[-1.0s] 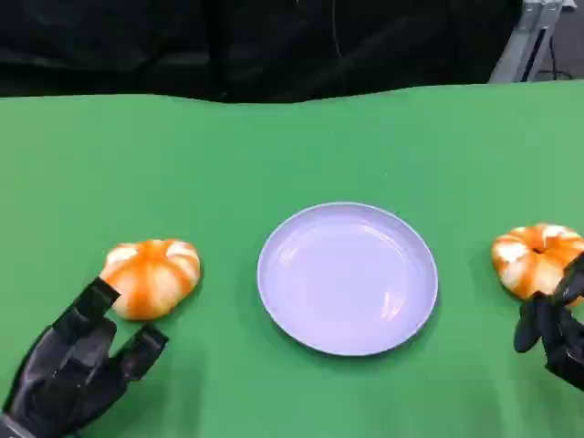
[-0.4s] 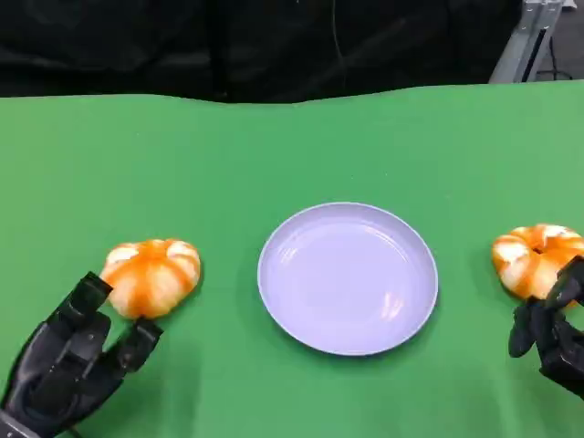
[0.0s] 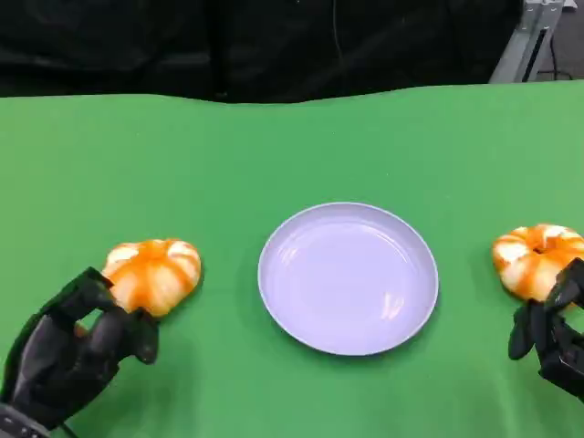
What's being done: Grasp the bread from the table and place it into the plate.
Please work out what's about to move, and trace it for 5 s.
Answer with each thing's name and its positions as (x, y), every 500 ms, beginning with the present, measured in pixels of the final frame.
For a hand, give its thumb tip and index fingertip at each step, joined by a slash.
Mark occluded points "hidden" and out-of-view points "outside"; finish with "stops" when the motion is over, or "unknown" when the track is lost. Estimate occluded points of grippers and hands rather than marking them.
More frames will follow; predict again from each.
orange and white bread roll: (151, 278) (151, 278) (151, 278) (151, 278) (151, 278) (151, 278) (151, 278) (151, 278) (151, 277) (154, 272) (186, 240)
left robot hand: (147, 360)/(118, 317) (161, 328)/(165, 266) (167, 320)/(175, 232) (163, 317)/(177, 214) (160, 321)/(180, 220) (161, 313)/(180, 220) (160, 318)/(178, 236) (155, 324)/(174, 246) (160, 320)/(176, 249) (165, 302)/(180, 251) (195, 274)/(206, 228)

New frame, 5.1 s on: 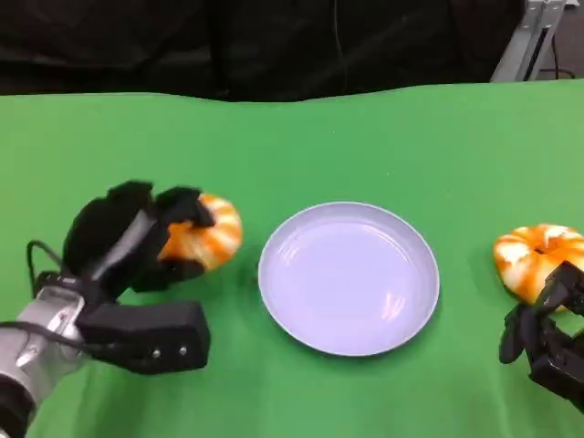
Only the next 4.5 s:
orange and white bread roll: (193, 233) (265, 218) (325, 240) (342, 256) (347, 266) (347, 276) stops
left robot hand: (203, 268)/(213, 223) (268, 257)/(279, 213) (325, 276)/(342, 234) (339, 292)/(365, 239) (334, 297)/(368, 222) (324, 295)/(354, 198) (269, 301)/(269, 212) (180, 315)/(147, 253) (134, 361)/(98, 320) (123, 370)/(95, 326)

